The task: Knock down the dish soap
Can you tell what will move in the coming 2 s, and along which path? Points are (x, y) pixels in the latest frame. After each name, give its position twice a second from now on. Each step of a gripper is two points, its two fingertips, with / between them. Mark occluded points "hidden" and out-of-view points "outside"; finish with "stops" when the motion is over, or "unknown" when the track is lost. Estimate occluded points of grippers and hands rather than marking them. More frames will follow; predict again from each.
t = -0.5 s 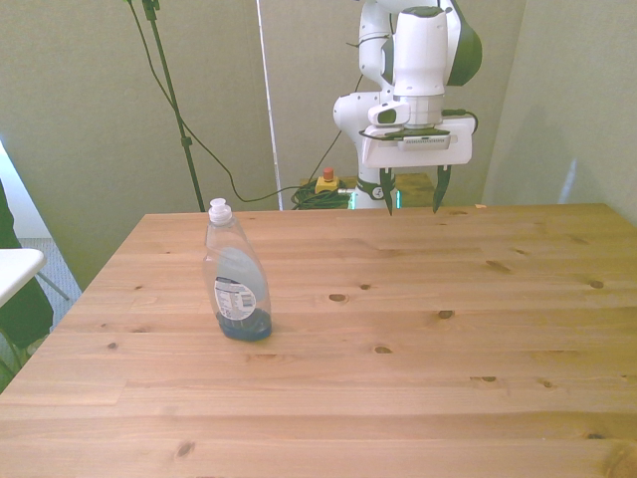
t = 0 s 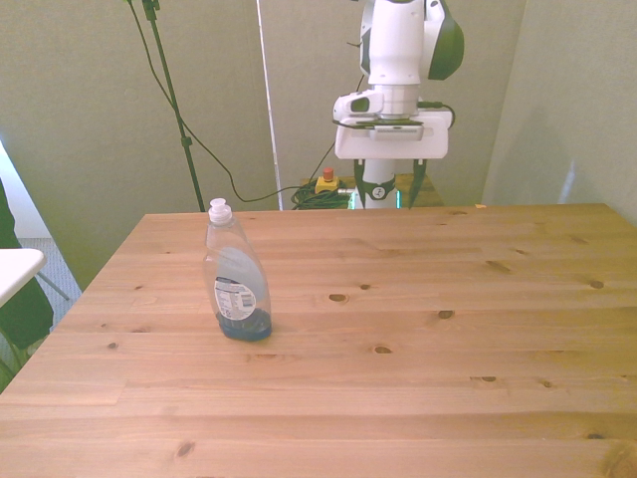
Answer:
clear dish soap bottle with blue liquid: (237, 280) (237, 280) (237, 280) (237, 280) (190, 381)
robot gripper: (363, 208)/(410, 208) (297, 203)/(331, 207) (266, 233)/(279, 235) (240, 248)/(244, 249) (202, 315)/(207, 316)

